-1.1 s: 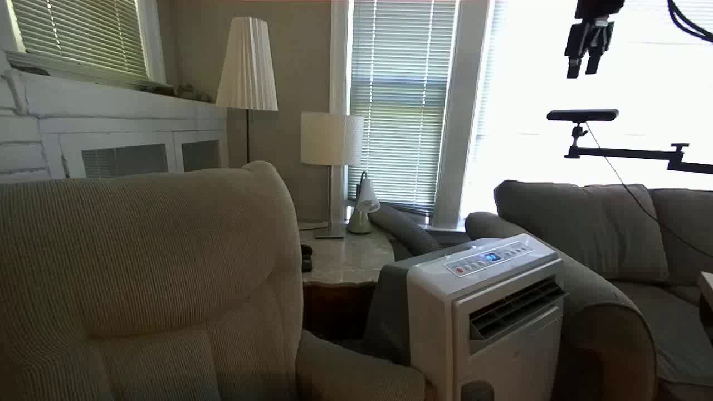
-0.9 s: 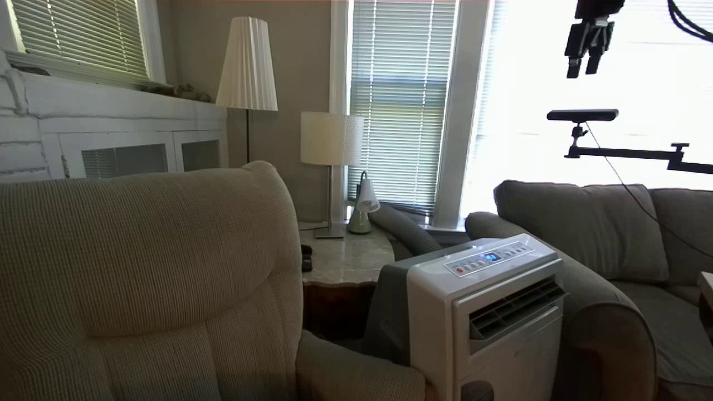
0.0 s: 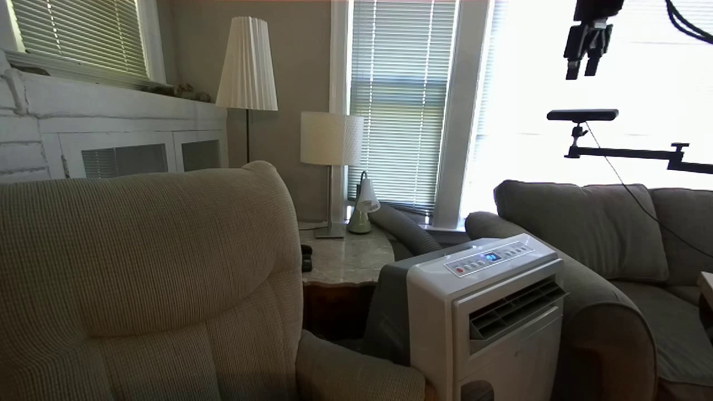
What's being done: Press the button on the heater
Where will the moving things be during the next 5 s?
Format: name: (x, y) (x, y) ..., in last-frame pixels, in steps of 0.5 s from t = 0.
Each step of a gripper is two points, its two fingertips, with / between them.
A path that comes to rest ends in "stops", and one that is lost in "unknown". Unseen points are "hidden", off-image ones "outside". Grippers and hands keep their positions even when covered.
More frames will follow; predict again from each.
gripper: (590, 76)/(572, 80) (570, 94)/(553, 98) (548, 121)/(535, 125) (529, 142)/(517, 148) (561, 162)/(541, 169) (577, 169)/(555, 176) (577, 174)/(553, 182) (570, 191)/(546, 197) (563, 203)/(539, 209) (561, 205)/(538, 212) (546, 216)/(531, 221)

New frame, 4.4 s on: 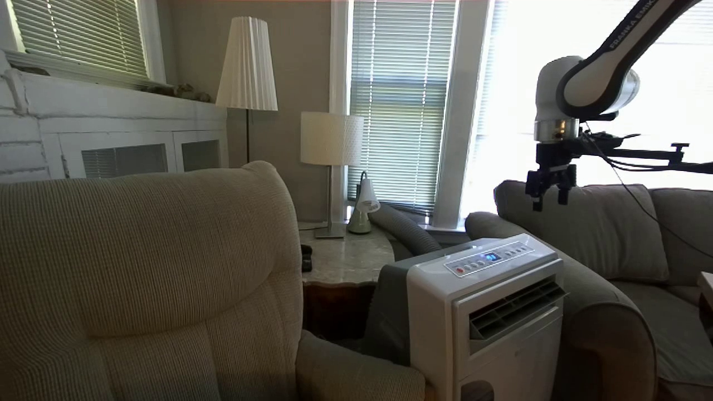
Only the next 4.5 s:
gripper: (562, 205)/(539, 211) (550, 214)/(532, 219) (533, 226)/(528, 227) (527, 237)/(527, 237) (525, 244)/(525, 244) (526, 248)/(525, 248) (526, 249)/(526, 249) (526, 249)/(525, 249) (525, 247)/(525, 247) (539, 224)/(528, 230)

